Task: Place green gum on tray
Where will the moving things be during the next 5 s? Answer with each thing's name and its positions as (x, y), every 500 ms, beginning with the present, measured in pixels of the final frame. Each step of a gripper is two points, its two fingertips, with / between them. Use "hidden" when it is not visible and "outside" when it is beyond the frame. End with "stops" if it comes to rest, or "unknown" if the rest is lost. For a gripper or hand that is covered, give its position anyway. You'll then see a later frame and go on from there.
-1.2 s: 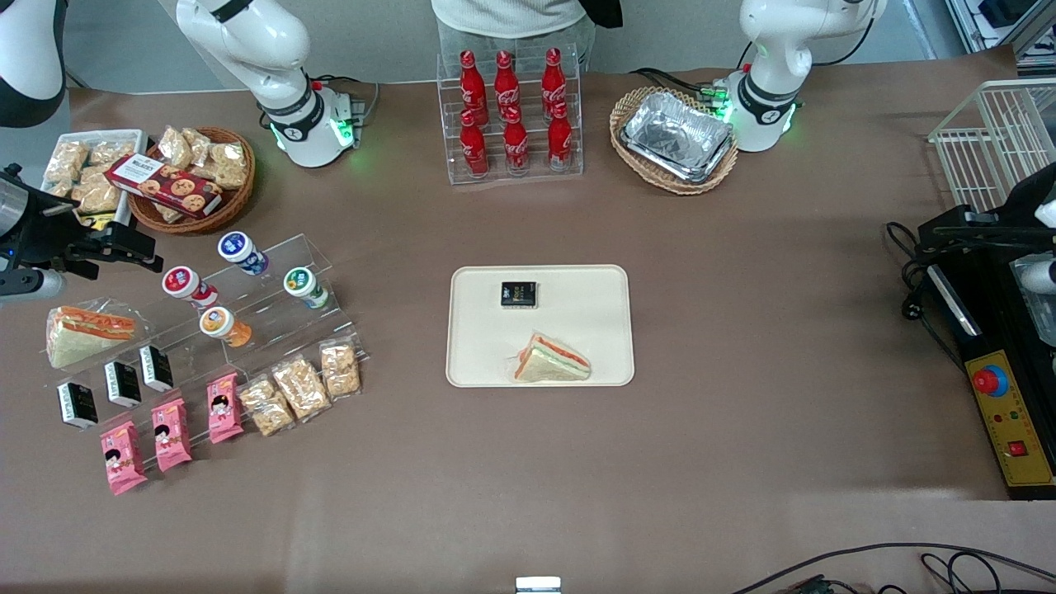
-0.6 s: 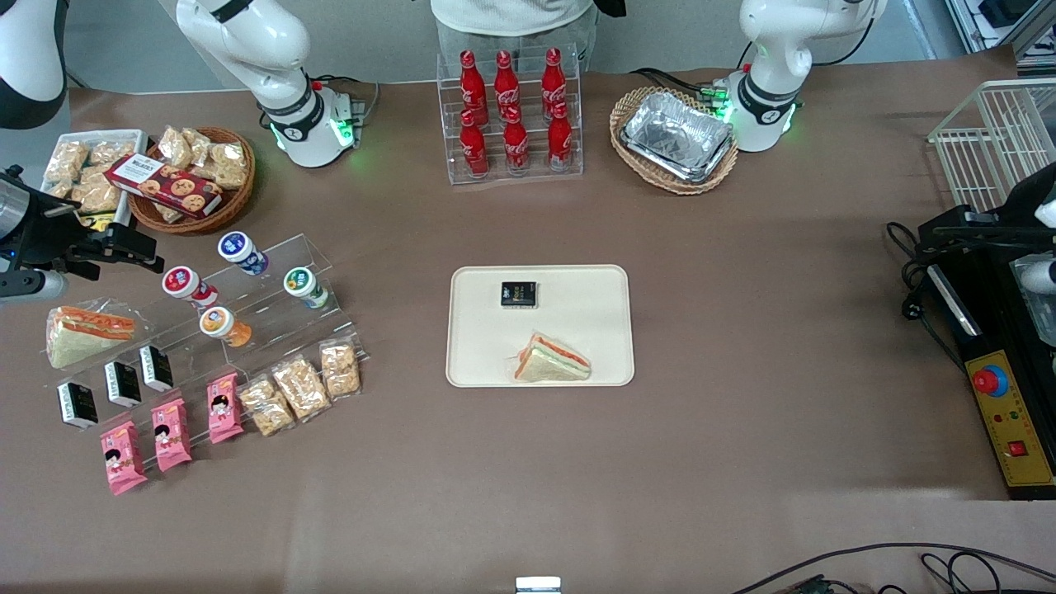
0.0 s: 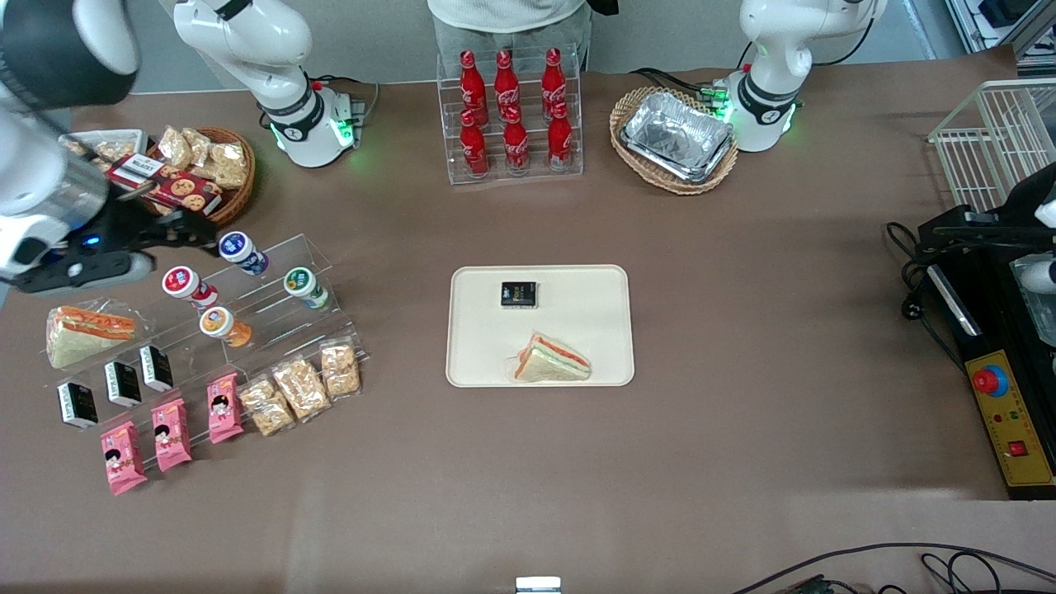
green-capped gum bottle: (305, 287) (305, 287) (305, 287) (305, 287) (305, 287) (305, 287) (305, 287) (305, 287) (307, 289) (301, 294) (274, 273)
gripper: (160, 263)/(219, 250) (189, 236)/(249, 224) (191, 240)/(249, 228) (216, 264)/(270, 255) (245, 280)/(293, 271) (259, 290)/(305, 282) (273, 291)/(318, 281) (281, 289)/(324, 280) (292, 290)/(319, 285) (283, 295)/(312, 289) (223, 266)/(257, 258)

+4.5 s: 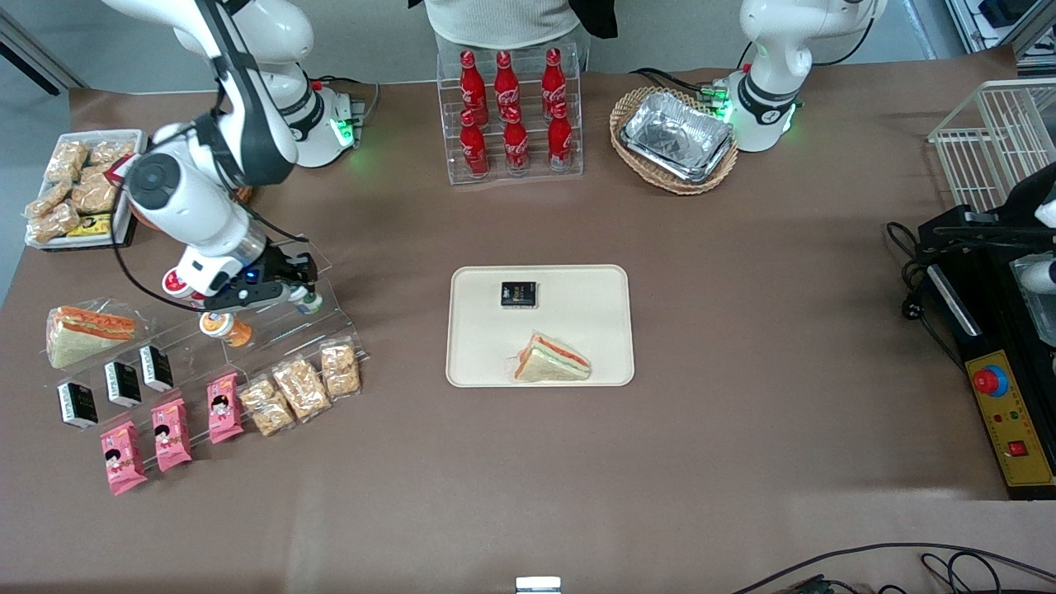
green-capped gum bottle: (300, 294) (274, 273) (303, 253) (417, 263) (463, 280) (470, 285) stops
gripper: (282, 294)/(311, 288) (222, 265)/(256, 257) (278, 247)/(314, 243) (405, 250)/(439, 251) (447, 284)/(475, 284) (457, 284)/(483, 284) (464, 288)/(490, 288) (457, 286)/(497, 287) (430, 292)/(474, 293) (304, 306)/(357, 304) (146, 335)/(203, 330)

